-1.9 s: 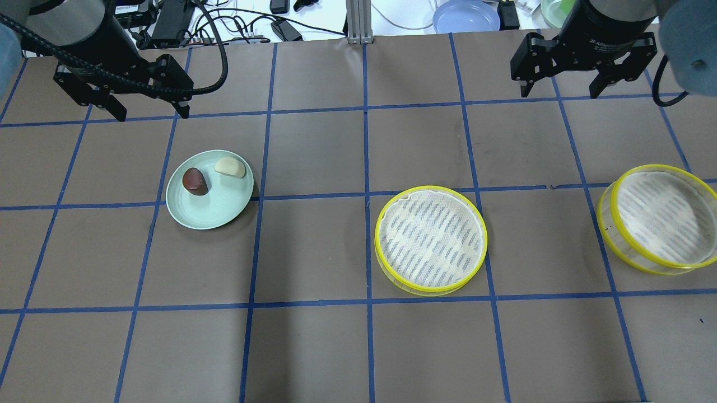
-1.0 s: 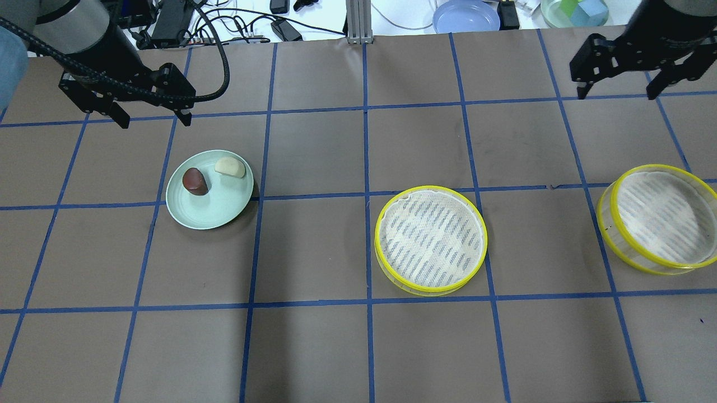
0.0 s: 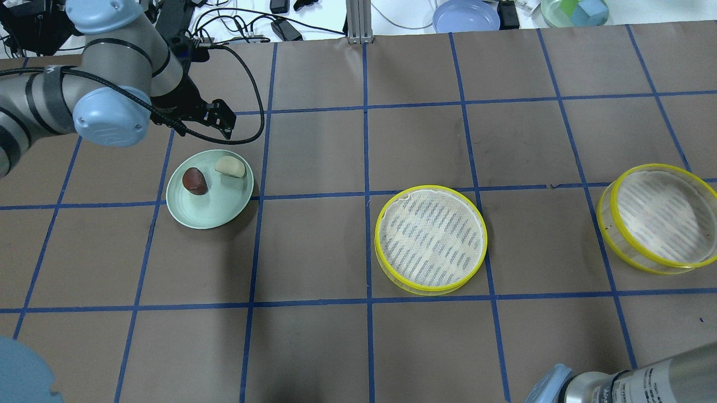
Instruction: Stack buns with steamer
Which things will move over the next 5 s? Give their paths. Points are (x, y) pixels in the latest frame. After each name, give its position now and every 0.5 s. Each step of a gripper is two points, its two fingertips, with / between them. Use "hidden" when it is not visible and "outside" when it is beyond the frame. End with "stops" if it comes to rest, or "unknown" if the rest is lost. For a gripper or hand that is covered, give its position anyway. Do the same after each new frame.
white bun: (230, 167) (230, 167) (231, 168) (232, 169) (226, 161) (267, 162) (341, 174) hidden (411, 234) (415, 239) (416, 242)
yellow-rimmed steamer tray: (660, 219) (661, 219) (665, 215) (663, 203) (639, 184) (616, 178) (610, 180) (605, 187) (597, 191) (569, 195) (507, 203)
robot's left gripper: (188, 134)/(229, 137) (207, 158)/(243, 162) (216, 172)/(246, 175) (226, 175)/(232, 175) (219, 167)/(222, 167) (261, 164)/(264, 164) (350, 188)/(352, 188) (397, 219)/(399, 219) (399, 242)/(402, 242) (383, 235)/(415, 236) (311, 178)/(357, 176)
robot's right gripper: outside (713, 201)/outside (711, 207)/outside (716, 194)/outside (688, 175)/(692, 174) (668, 169)/(672, 169) (664, 171)/(668, 170) (659, 181)/(663, 180) (654, 184)/(659, 184) (627, 191)/(632, 191) (563, 201)/(568, 201)

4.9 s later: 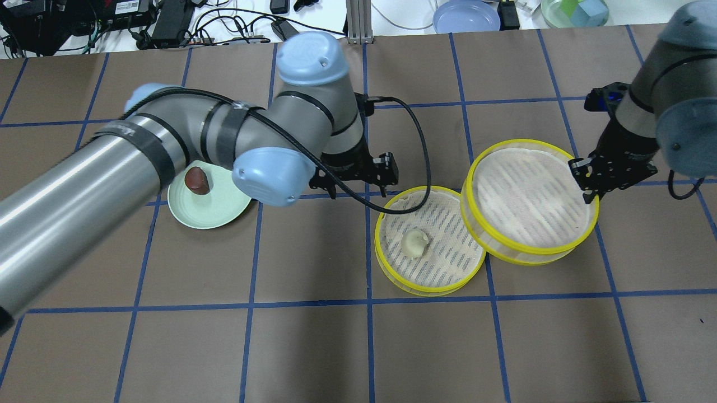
brown bun: (196, 180) (196, 180) (196, 180) (196, 180) (196, 180) (193, 172) (187, 157) (181, 144) (244, 149) (308, 173) (364, 203)
yellow-rimmed steamer tray: (529, 201) (461, 209) (445, 220) (435, 226) (433, 229) (434, 230) stops
robot's left gripper: (336, 195)/(381, 193) (236, 150)/(281, 150) (180, 152)/(222, 152) (171, 170)/(211, 164) (180, 183)/(217, 175) (194, 189)/(211, 185) (189, 168)/(194, 167) (181, 147)/(186, 146) (232, 145)/(237, 144) (327, 175)/(332, 175) (370, 207)/(375, 207)
robot's right gripper: (585, 200)/(590, 200) (511, 205)/(516, 205) (492, 217)/(496, 216) (488, 221)/(493, 220) (485, 224)/(489, 223) (492, 226)/(497, 225) (478, 207)/(517, 205) (474, 128)/(532, 127) (481, 73)/(548, 75) (482, 72)/(551, 74) (493, 82)/(563, 82)

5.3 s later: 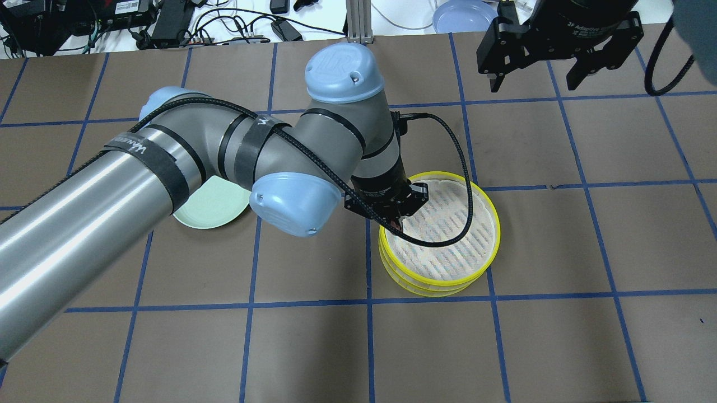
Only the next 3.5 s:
robot's left gripper: (392, 224)/(397, 223) (402, 229)/(408, 229) (387, 224)/(423, 221) (361, 205)/(409, 202) (280, 142)/(329, 138) (171, 102)/(223, 94) (128, 108)/(187, 100) (128, 118)/(187, 110)

